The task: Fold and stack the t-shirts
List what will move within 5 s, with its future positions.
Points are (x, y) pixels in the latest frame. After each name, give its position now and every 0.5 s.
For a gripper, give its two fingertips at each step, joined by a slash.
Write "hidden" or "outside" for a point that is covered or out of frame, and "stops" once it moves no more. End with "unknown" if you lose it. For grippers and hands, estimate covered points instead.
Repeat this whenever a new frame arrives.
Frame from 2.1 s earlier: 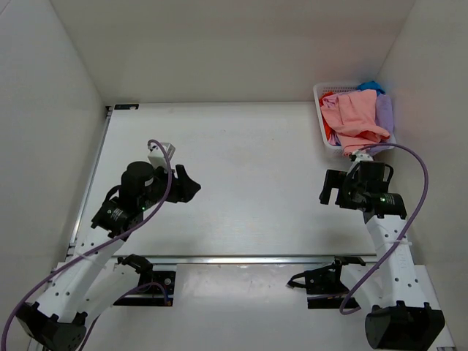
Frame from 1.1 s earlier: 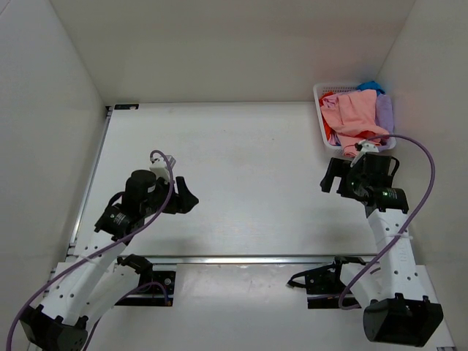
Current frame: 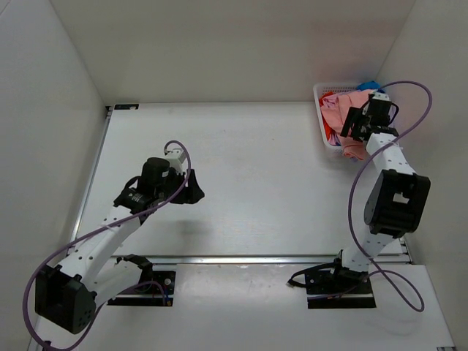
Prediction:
salmon pink t-shirt: (352, 121) (352, 121) (379, 117) (330, 210) (281, 220) (265, 214) (265, 214) (264, 215) (259, 210) (242, 175) (237, 165)
robot's left gripper: (188, 192)/(204, 194) (188, 194)/(204, 196) (185, 198)/(200, 201) (178, 202)/(194, 203) (177, 201)/(194, 201) (196, 190)/(214, 191) (193, 190)/(213, 190) (206, 188)/(206, 188) (188, 185)/(188, 185) (161, 189)/(161, 189) (160, 195)/(160, 195)
robot's right gripper: (348, 131)/(367, 136) (361, 108)/(361, 108) (425, 54)/(425, 54) (334, 79)/(334, 79) (231, 126)/(247, 120) (287, 164)/(303, 163) (296, 180)/(314, 181) (302, 185)/(304, 185) (300, 144)/(300, 144) (282, 90)/(297, 90) (299, 133)/(310, 134)

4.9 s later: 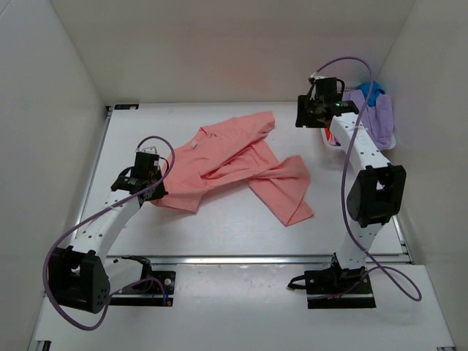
salmon pink t-shirt: (237, 165) (237, 165) (237, 165) (225, 158) (212, 151) (202, 166) (215, 108) (214, 142) (234, 177) (235, 173) (235, 170)
robot's left gripper: (160, 193)/(160, 193) (160, 196)/(160, 196) (161, 198)/(161, 198) (154, 158)/(154, 158) (109, 101)/(109, 101) (145, 93)/(145, 93) (116, 70)/(116, 70) (157, 186)/(157, 186) (168, 204)/(168, 204) (171, 177)/(171, 177) (173, 171)/(173, 171)
robot's right gripper: (298, 123)/(308, 124) (288, 151)/(300, 153) (287, 159)/(293, 160) (296, 133)/(296, 133) (357, 100)/(357, 100) (300, 105)/(300, 105) (327, 65)/(327, 65) (303, 184)/(303, 184) (307, 209)/(307, 209) (313, 210)/(313, 210) (314, 201)/(314, 201)

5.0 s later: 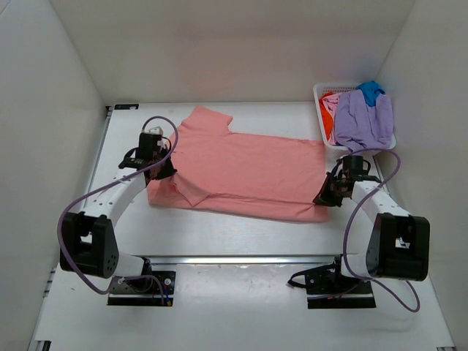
salmon pink t-shirt: (235, 170) (235, 168) (235, 168) (235, 168) (236, 167) (236, 168) (236, 168) (230, 180) (221, 188) stops
robot's left gripper: (173, 171)/(173, 171) (167, 156)/(178, 153) (167, 175)/(179, 172) (167, 185)/(179, 182) (165, 184)/(177, 181) (165, 184)/(177, 181) (174, 190)/(185, 189) (168, 214)/(177, 213) (158, 217)/(168, 215) (152, 174)/(171, 171) (160, 128)/(178, 126)
robot's right gripper: (314, 201)/(314, 201) (314, 189)/(320, 193) (318, 189)/(326, 192) (312, 197)/(315, 198) (318, 181)/(320, 182) (321, 189)/(327, 191) (302, 196)/(308, 197) (297, 197)/(303, 198) (291, 209)/(297, 210) (288, 189)/(303, 192) (288, 170)/(304, 174)

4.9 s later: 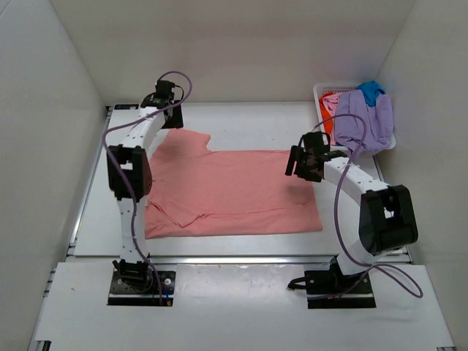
salmon pink t-shirt: (221, 190) (221, 190) (221, 191) (222, 191) (223, 192) (225, 197) (226, 203) (227, 207) stops
robot's left gripper: (158, 129)/(177, 127) (159, 139)/(175, 137) (171, 140)/(171, 140) (172, 140)/(172, 140) (170, 141)/(170, 141) (163, 159)/(163, 159) (156, 183)/(156, 183) (153, 197)/(153, 197) (150, 202)/(157, 201) (162, 201)/(168, 200) (166, 204)/(172, 203)
robot's right gripper: (288, 173)/(304, 177) (291, 163)/(306, 168) (295, 150)/(310, 156) (297, 151)/(303, 153) (300, 150)/(300, 150) (304, 165)/(304, 165) (307, 175)/(307, 175) (306, 190)/(307, 190) (305, 198)/(311, 199) (307, 190)/(313, 191) (305, 188)/(305, 188)

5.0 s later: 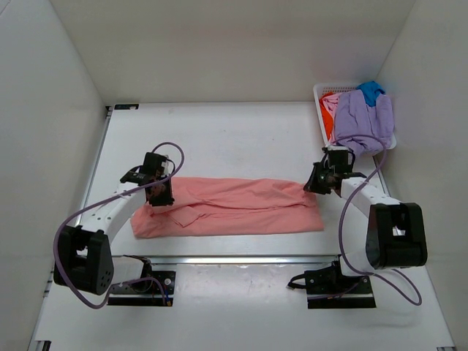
salmon pink t-shirt: (227, 207) (228, 206) (228, 206) (228, 206) (228, 206) (230, 203) (235, 192) (240, 180) (232, 180) (228, 180) (228, 180)
robot's left gripper: (166, 204)/(172, 203) (169, 206)/(175, 206) (171, 207)/(177, 207) (171, 209)/(177, 208) (170, 209)/(177, 209) (173, 214)/(180, 213) (176, 204)/(183, 202) (209, 141)/(214, 140) (218, 136)/(222, 135) (209, 118)/(219, 117) (193, 181)/(207, 181)
robot's right gripper: (305, 188)/(305, 188) (313, 173)/(316, 174) (313, 187)/(317, 188) (313, 190)/(313, 190) (318, 197)/(318, 197) (314, 190)/(319, 191) (302, 188)/(302, 188) (277, 214)/(277, 214) (247, 230)/(247, 230) (241, 232)/(243, 231) (259, 215)/(269, 215)

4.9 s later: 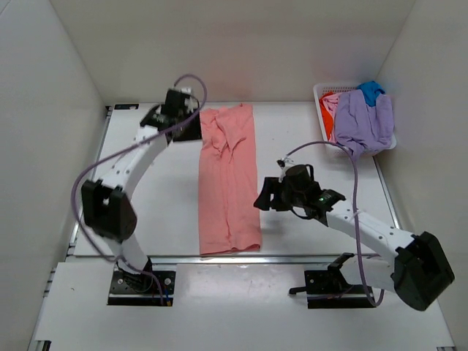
salmon pink t-shirt: (228, 180) (228, 180) (228, 180) (228, 180) (229, 182) (229, 169) (229, 159) (229, 157) (229, 158) (229, 161) (231, 176)
robot's left gripper: (188, 138)/(202, 137) (183, 228)/(199, 227) (191, 240)/(205, 238) (199, 247)/(210, 245) (202, 250)/(203, 250) (201, 199)/(202, 198) (201, 168)/(203, 168) (186, 171)/(194, 167) (194, 201)/(204, 197) (201, 200)/(201, 200) (197, 201)/(197, 201)
robot's right gripper: (254, 205)/(266, 205) (259, 247)/(266, 247) (250, 243)/(259, 244) (250, 242)/(256, 243) (255, 253)/(255, 253) (251, 211)/(251, 211) (252, 174)/(253, 174) (260, 170)/(270, 173) (251, 201)/(260, 205) (251, 206)/(251, 206) (251, 199)/(251, 199)

